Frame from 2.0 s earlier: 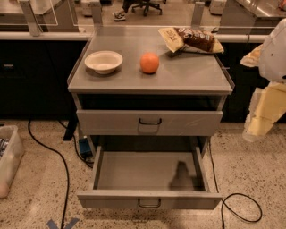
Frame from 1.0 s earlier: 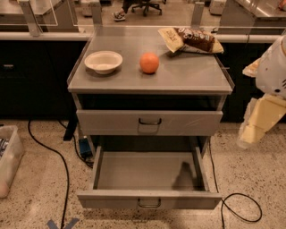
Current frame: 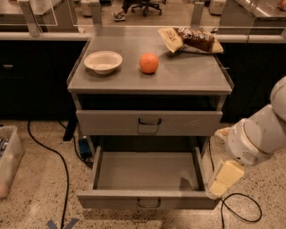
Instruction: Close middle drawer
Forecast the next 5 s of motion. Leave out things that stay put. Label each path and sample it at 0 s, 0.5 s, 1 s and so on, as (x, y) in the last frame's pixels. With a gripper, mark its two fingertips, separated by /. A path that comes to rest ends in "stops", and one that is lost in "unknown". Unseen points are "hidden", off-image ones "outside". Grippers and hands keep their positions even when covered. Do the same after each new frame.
gripper with yellow fingers: (211, 196)/(216, 133) (207, 190)/(209, 149) (202, 184)/(203, 165) (199, 183)/(199, 178) (199, 190)/(199, 185) (196, 206)/(196, 202) (189, 225)/(189, 220) (183, 225)/(183, 220) (177, 224)/(177, 220) (171, 224)/(171, 220) (165, 225)/(165, 221)

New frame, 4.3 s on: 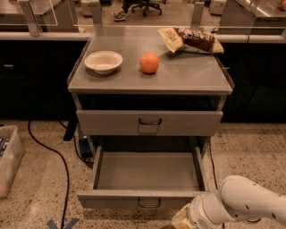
gray drawer with black handle: (149, 174) (149, 174) (149, 174) (149, 174) (149, 174) (148, 168) (148, 166) (148, 163) (148, 161) (148, 159) (148, 151)
gripper with yellow fingers: (173, 224)/(173, 220) (167, 225)/(167, 221) (162, 226)/(162, 222) (154, 223)/(154, 219) (150, 218)/(149, 214) (150, 211)/(150, 207) (150, 208)/(150, 205) (155, 199)/(154, 195) (156, 195)/(155, 192) (157, 188)/(156, 185) (156, 170)/(155, 166)

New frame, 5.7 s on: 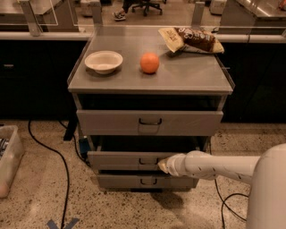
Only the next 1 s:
gripper with yellow fingers: (159, 166)/(159, 163) (159, 164)/(159, 161) (161, 160)/(160, 157)

